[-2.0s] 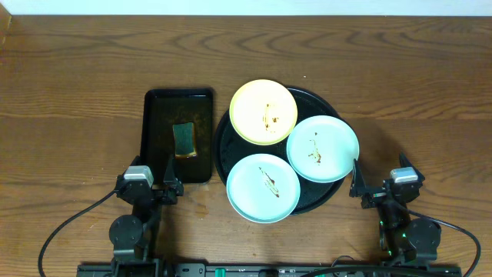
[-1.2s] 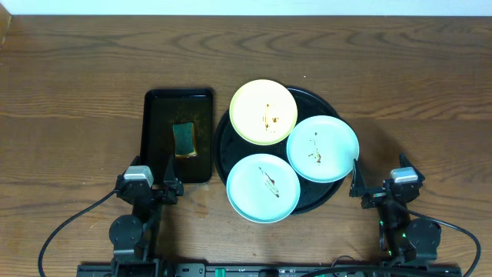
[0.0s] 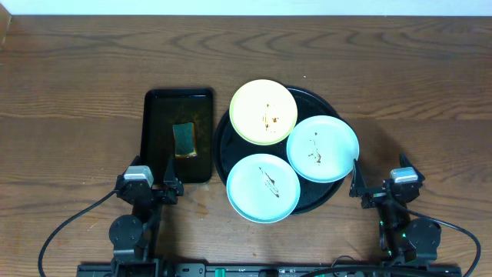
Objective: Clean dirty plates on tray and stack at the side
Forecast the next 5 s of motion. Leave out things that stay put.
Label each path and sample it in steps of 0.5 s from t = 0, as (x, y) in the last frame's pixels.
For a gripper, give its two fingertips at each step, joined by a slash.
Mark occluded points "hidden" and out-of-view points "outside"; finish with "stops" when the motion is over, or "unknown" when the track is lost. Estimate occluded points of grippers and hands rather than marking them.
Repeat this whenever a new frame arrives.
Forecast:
robot's left gripper: (139, 159)/(171, 157) (140, 162)/(171, 159) (137, 157)/(169, 152) (141, 150)/(172, 145) (148, 123)/(175, 118) (167, 139)/(191, 137) (175, 141)/(195, 140) (179, 141)/(190, 140) (181, 140)/(187, 140) (184, 141)/(185, 141) (178, 136)/(179, 136)
robot's right gripper: (355, 160)/(397, 154) (357, 160)/(398, 159) (359, 146)/(399, 149) (351, 139)/(388, 143) (351, 139)/(389, 143) (351, 139)/(389, 143) (351, 139)/(389, 143) (351, 139)/(389, 143) (351, 139)/(389, 143) (351, 139)/(389, 143) (359, 144)/(386, 148)

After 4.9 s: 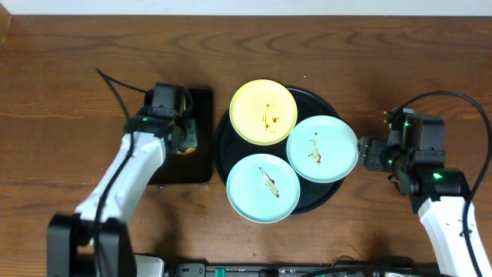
green and yellow sponge: (183, 138) (183, 138) (183, 134) (175, 125) (168, 116) (188, 118) (192, 120) (195, 124) (230, 127) (294, 138) (325, 158)
robot's left gripper: (179, 137)/(181, 136) (178, 137)/(179, 137) (179, 132)/(180, 132) (165, 107)/(167, 106) (157, 101)/(159, 101) (184, 119)/(186, 119) (188, 121)/(189, 121) (190, 126)/(191, 126) (229, 127)/(230, 127) (292, 130)/(293, 130) (325, 158)/(326, 158)
robot's right gripper: (359, 143)/(387, 147) (355, 150)/(375, 154) (354, 154)/(364, 156) (358, 154)/(359, 154) stops

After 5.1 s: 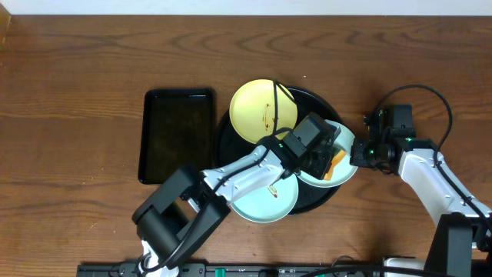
green and yellow sponge: (330, 162) (317, 148) (310, 150) (328, 128) (314, 144) (303, 154) (268, 134) (207, 116) (171, 123) (171, 125) (170, 128)
light blue plate: (323, 153) (323, 153) (322, 156) (322, 156) (321, 159) (321, 155) (323, 152) (323, 149) (325, 143) (324, 132) (324, 121)
robot's left gripper: (326, 160)/(327, 161) (309, 142)/(311, 143) (306, 147)/(307, 147) (323, 124)/(324, 125) (308, 141)/(310, 141) (296, 150)/(297, 151) (269, 134)/(270, 134) (195, 113)/(197, 113) (162, 122)/(163, 122) (162, 124)/(164, 123) (163, 126)/(165, 125)
robot's right gripper: (357, 154)/(357, 154) (357, 156)/(357, 156) (357, 157)/(357, 157) (357, 156)/(357, 156) (355, 157)/(355, 157) (357, 157)/(357, 157) (354, 152)/(359, 153) (356, 154)/(356, 154) (370, 140)/(370, 140) (377, 126)/(377, 126) (353, 115)/(353, 115)

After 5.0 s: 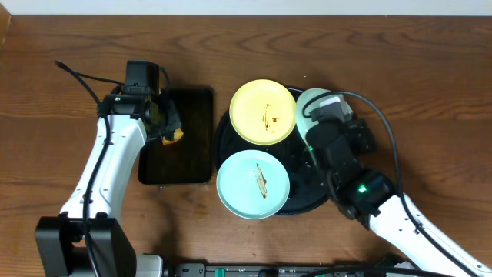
light blue plate: (324, 121) (330, 116) (336, 111) (359, 104) (383, 116) (405, 133) (400, 132) stops
light blue plate: (253, 184) (253, 184) (253, 184) (253, 184) (253, 184) (253, 184) (253, 184) (253, 184) (258, 182) (272, 177) (286, 172)
robot's left gripper: (163, 126)/(165, 125) (163, 126)/(165, 126) (162, 126)/(165, 126) (162, 129)/(165, 128) (162, 129)/(165, 128) (162, 129)/(165, 128) (162, 129)/(165, 128) (162, 129)/(165, 128) (162, 129)/(165, 129) (162, 130)/(165, 129) (176, 132)/(177, 131)
robot's right gripper: (353, 115)/(353, 115) (352, 111)/(352, 111) (360, 108)/(360, 108) (387, 104)/(387, 104) (453, 126)/(453, 126) (444, 141)/(449, 144) (383, 125)/(393, 130) (307, 172)/(319, 173) (286, 193)/(297, 194) (303, 181)/(304, 181) (319, 172)/(319, 172)

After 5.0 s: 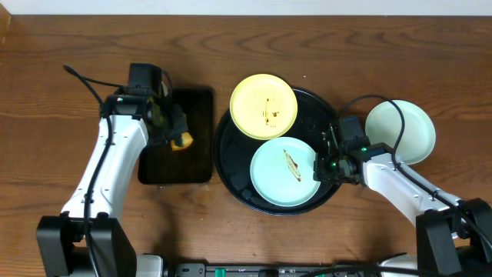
green and yellow sponge: (178, 134) (220, 146) (262, 159) (301, 170) (298, 183) (298, 166) (279, 155) (254, 147) (256, 147) (265, 150) (273, 152)
robot's left gripper: (176, 132)/(177, 131) (239, 133)/(240, 133) (289, 155)/(290, 155) (301, 170)/(302, 170) (295, 183)/(296, 183) (292, 164)/(293, 164) (273, 155)/(274, 155) (252, 145)/(254, 145) (262, 139)/(263, 139) (291, 160)/(292, 161) (271, 147)/(272, 147)

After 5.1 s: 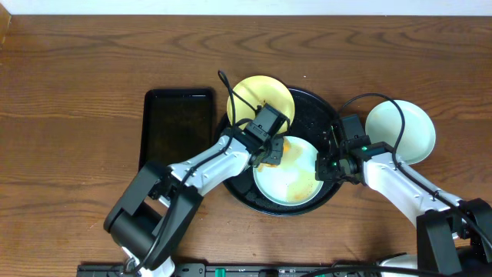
green and yellow sponge: (275, 152) (236, 140) (198, 127) (190, 132) stops
light blue plate: (288, 171) (288, 171) (288, 171) (305, 155) (316, 139) (320, 127) (340, 119) (376, 118) (396, 129) (401, 131) (401, 131)
robot's left gripper: (268, 149)/(270, 149) (248, 141)/(249, 141) (192, 127)/(193, 126) (180, 132)/(182, 131) stops
robot's right gripper: (322, 171)/(322, 171) (321, 171)/(324, 172) (322, 170)/(322, 170) (335, 154)/(335, 154) (365, 116)/(365, 116) (339, 112)/(339, 112) (364, 109)/(364, 109) (435, 121)/(435, 121) (438, 132)/(446, 136) (365, 112)/(375, 115) (317, 94)/(330, 93)

